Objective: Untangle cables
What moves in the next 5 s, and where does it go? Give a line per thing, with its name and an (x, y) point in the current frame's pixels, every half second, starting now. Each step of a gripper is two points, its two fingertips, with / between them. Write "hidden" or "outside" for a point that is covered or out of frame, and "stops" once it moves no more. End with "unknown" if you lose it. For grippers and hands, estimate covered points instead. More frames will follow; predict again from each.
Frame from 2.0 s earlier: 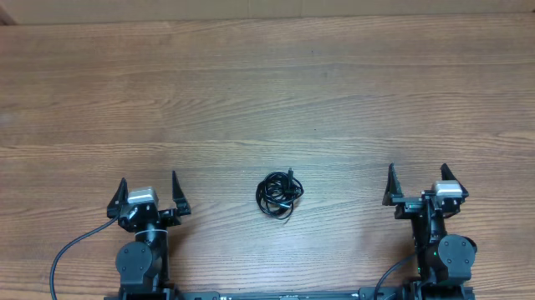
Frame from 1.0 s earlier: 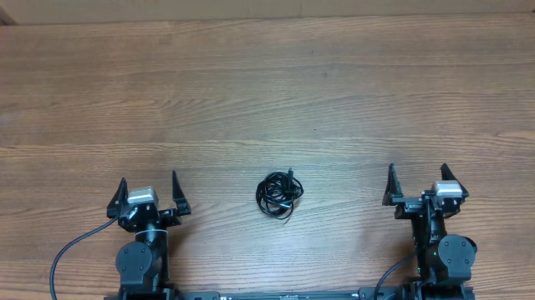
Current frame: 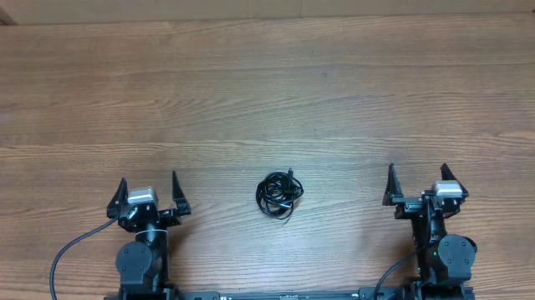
robot's left gripper: (126, 180)/(172, 173) (126, 180)/(172, 173) (126, 180)/(172, 173) (126, 180)/(172, 173) (126, 180)/(172, 173) (126, 180)/(172, 173) (126, 180)/(172, 173) (169, 172)/(209, 180) (165, 163)/(211, 184) (157, 148)/(205, 159) (178, 141)/(219, 148)

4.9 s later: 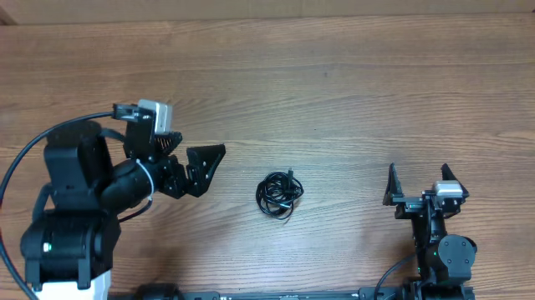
robot's left gripper: (180, 137)/(221, 147) (151, 141)/(199, 141) (176, 158)/(217, 147) (226, 176)/(267, 169) (251, 190)/(293, 178) (255, 193)/(294, 180) (221, 199)/(266, 178) (221, 208)/(259, 181) (241, 223)/(272, 195) (262, 215)/(285, 192) (261, 215)/(281, 190)

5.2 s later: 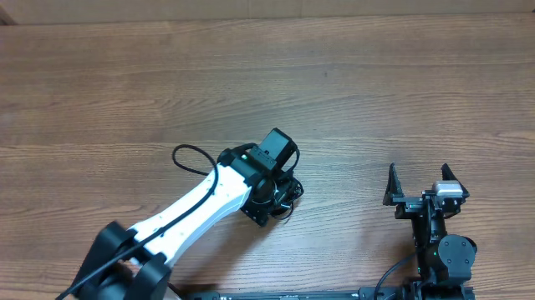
long coiled black cable: (279, 194) (280, 195) (280, 195) (281, 196) (273, 190) (254, 174) (257, 172) (271, 168) (276, 167) (281, 166) (283, 164)
short black cable: (280, 193) (281, 194) (281, 194) (282, 195) (274, 189) (255, 175) (257, 172) (270, 169) (276, 167) (283, 164) (285, 163)
robot's left gripper: (268, 215)/(287, 191) (270, 216)/(287, 197) (267, 210)/(282, 194) (272, 212)/(284, 200) (276, 202)/(276, 201) (260, 164)/(260, 164) (259, 139)/(260, 139) (245, 133)/(246, 133) (242, 98)/(242, 98) (229, 130)/(229, 130) (221, 110)/(221, 110)

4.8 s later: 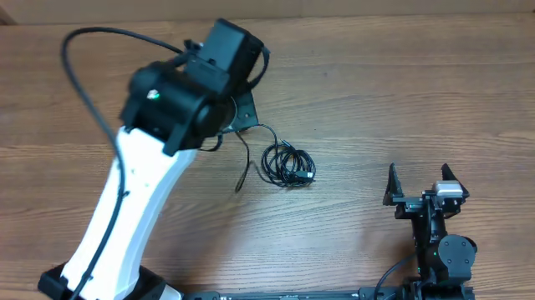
long coiled black cable: (283, 164) (282, 163) (281, 158) (280, 160) (279, 163) (279, 163) (279, 163) (279, 163) (279, 162) (277, 158) (275, 154)
robot's left gripper: (228, 110)/(229, 110) (225, 128)/(226, 128) (209, 63)/(209, 63) (166, 69)/(167, 69) (184, 84)/(184, 84) (188, 85)/(188, 85) (188, 85)/(188, 85) (188, 85)/(188, 85) (189, 82)/(189, 82) (184, 57)/(184, 57) (178, 52)/(178, 52)
robot's right gripper: (393, 166)/(440, 165) (393, 166)/(440, 165) (393, 166)/(440, 165) (393, 166)/(440, 165) (382, 168)/(428, 163) (357, 200)/(390, 165) (364, 171)/(396, 152) (342, 158)/(356, 162) (281, 206)/(302, 181) (263, 188)/(289, 154) (248, 177)/(271, 144)

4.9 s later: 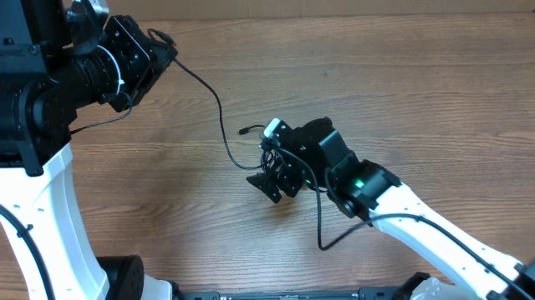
long coiled black cable: (275, 154) (274, 154) (255, 168) (267, 172) (298, 157) (286, 148) stops
short black cable: (285, 163) (285, 163) (268, 167) (275, 161) (292, 141) (279, 128) (281, 128) (276, 130) (274, 132) stops
robot's left gripper: (175, 51)/(175, 51) (176, 53)/(176, 53) (161, 75)/(163, 73) (146, 84)/(164, 67) (158, 97)/(189, 75) (166, 111)/(199, 90) (202, 116)/(240, 104) (237, 114)/(273, 132) (252, 94)/(276, 118) (258, 100)/(269, 111) (263, 105)/(263, 105)
robot's right gripper: (250, 178)/(274, 144) (252, 163)/(260, 152) (250, 136)/(250, 136) (287, 108)/(287, 108) (302, 70)/(302, 70) (279, 70)/(279, 70) (283, 69)/(283, 69) (285, 68)/(285, 68) (284, 68)/(284, 68) (282, 70)/(282, 70) (283, 73)/(283, 73)

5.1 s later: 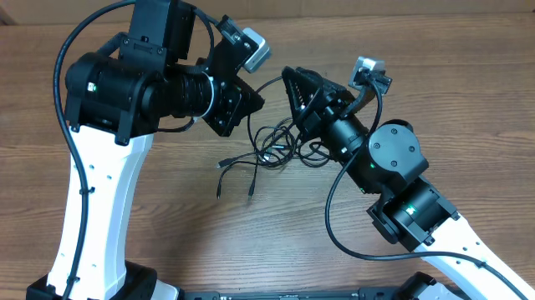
short black cable: (271, 131) (245, 103) (240, 103) (255, 114) (263, 114) (276, 99) (282, 90) (265, 94) (232, 107) (193, 107) (161, 122)
robot's left gripper: (262, 103)/(262, 103) (227, 87)/(227, 88) (215, 88)/(215, 88) (233, 99)/(234, 99) (219, 107)/(220, 107) (217, 104)/(217, 104) (203, 107)/(203, 107) (177, 102)/(177, 102) (138, 102)/(138, 102) (110, 102)/(110, 102) (121, 103)/(121, 103)
robot's right gripper: (288, 73)/(292, 72) (289, 102)/(333, 103) (263, 124)/(301, 114) (265, 120)/(281, 115) (309, 95)/(309, 95) (341, 38)/(341, 38) (366, 29)/(366, 29) (362, 43)/(362, 43) (316, 86)/(316, 86) (280, 125)/(280, 125) (265, 144)/(273, 137)

